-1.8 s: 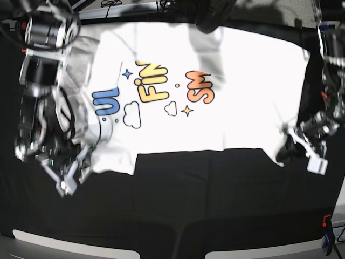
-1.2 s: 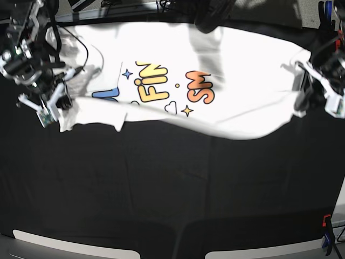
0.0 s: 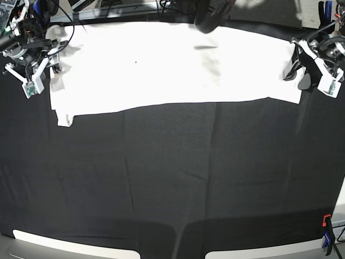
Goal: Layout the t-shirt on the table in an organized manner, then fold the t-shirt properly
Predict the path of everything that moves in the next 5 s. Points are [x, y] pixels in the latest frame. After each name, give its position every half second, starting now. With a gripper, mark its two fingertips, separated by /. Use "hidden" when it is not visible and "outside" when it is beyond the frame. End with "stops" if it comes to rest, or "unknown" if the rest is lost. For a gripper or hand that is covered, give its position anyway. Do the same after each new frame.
white printed t-shirt: [171, 69] [171, 69] [172, 69] [181, 73] [188, 78] [177, 76] [171, 75] [163, 76] [149, 84] [135, 91] [148, 102]
robot's left gripper: [300, 87]/[287, 79] [304, 76]/[295, 74] [293, 69]/[287, 69] [312, 90]/[312, 90] [308, 105]/[307, 105] [232, 91]/[230, 90] [190, 82]/[182, 74] [186, 83]/[178, 75] [186, 83]/[178, 75] [181, 92]/[172, 82] [184, 92]/[175, 81]
robot's right gripper: [59, 74]/[45, 81] [64, 77]/[50, 83] [64, 77]/[50, 83] [64, 77]/[50, 83] [69, 85]/[55, 92] [68, 90]/[53, 96] [65, 81]/[51, 84] [87, 70]/[79, 68] [110, 75]/[109, 75] [64, 105]/[63, 105] [112, 127]/[111, 127]

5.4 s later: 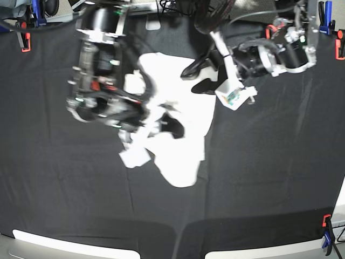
white printed t-shirt: [172, 112] [180, 105] [180, 105] [180, 105] [180, 104] [181, 104] [184, 104] [188, 103] [192, 102] [194, 100] [198, 95]
robot's left gripper: [195, 88]/[186, 77] [204, 87]/[196, 76] [202, 81]/[191, 69] [208, 101]/[187, 95] [188, 81]/[171, 81] [180, 85]/[163, 84] [181, 88]/[180, 88] [238, 89]/[237, 89] [238, 88]/[222, 80] [207, 63]/[192, 56] [221, 81]/[208, 72]
robot's right gripper: [180, 139]/[179, 139] [220, 139]/[210, 145] [185, 165]/[171, 171] [78, 150]/[64, 153] [42, 150]/[28, 153] [42, 151]/[29, 153] [50, 153]/[36, 156] [113, 144]/[100, 153] [148, 161]/[134, 168] [152, 138]/[140, 143] [159, 100]/[147, 106]

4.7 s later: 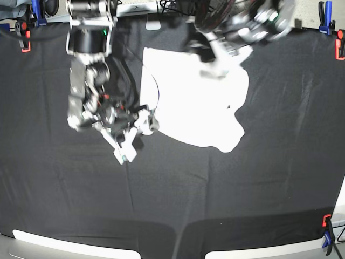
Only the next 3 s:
white printed t-shirt: [195, 99] [200, 92] [200, 87] stops
robot's left gripper: [196, 64]/[183, 56] [241, 94]/[229, 84] [246, 121]/[233, 112] [297, 105]/[281, 99] [301, 5]/outside outside outside
robot's right gripper: [157, 125]/[145, 130] [160, 80]/[148, 87] [188, 56]/[177, 66] [141, 54]/[127, 64] outside outside outside

